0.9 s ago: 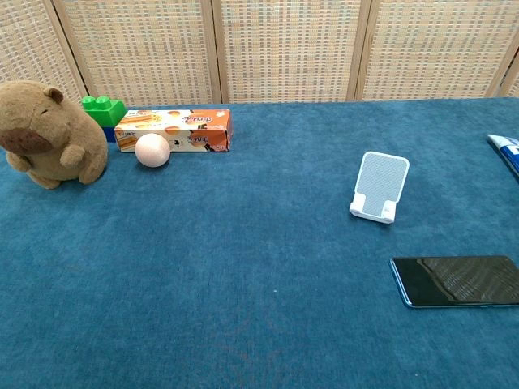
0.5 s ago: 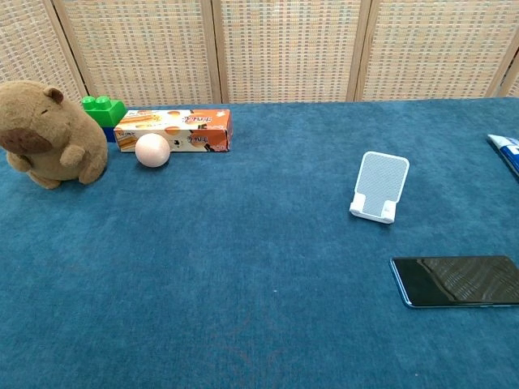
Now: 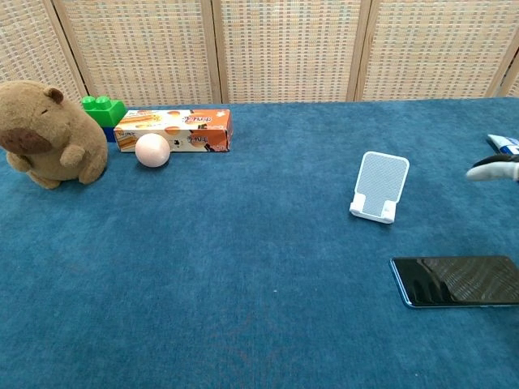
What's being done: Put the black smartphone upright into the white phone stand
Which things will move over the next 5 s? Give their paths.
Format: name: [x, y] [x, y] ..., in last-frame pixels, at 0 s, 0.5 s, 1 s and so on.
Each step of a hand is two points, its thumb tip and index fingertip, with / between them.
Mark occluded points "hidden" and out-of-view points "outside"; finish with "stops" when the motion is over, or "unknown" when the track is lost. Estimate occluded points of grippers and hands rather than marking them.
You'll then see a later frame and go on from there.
black smartphone: [461, 281] [461, 281] [461, 281] [460, 281] [456, 284] [461, 226] [412, 113] [396, 138] [408, 152] [400, 162] [393, 163]
five-fingered robot hand: [517, 263]/[468, 175] [500, 298]/[444, 213] [490, 313]/[438, 239] [484, 313]/[442, 250] [478, 316]/[438, 255] [486, 258]/[440, 198] [448, 130]/[387, 85] [423, 154]/[362, 143] [427, 178]/[367, 167] [418, 187]/[359, 176] [417, 184]/[358, 174]

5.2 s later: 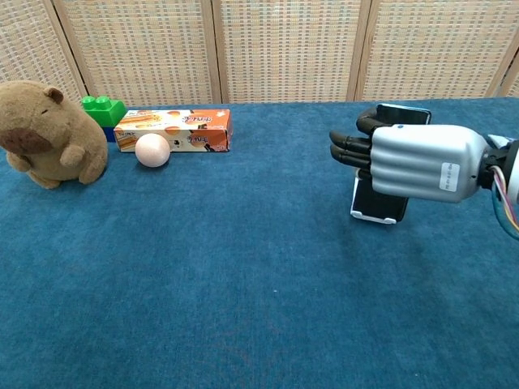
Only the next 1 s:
five-fingered robot hand: [417, 182]/[357, 173] [422, 178]/[354, 169] [489, 154]/[429, 77]

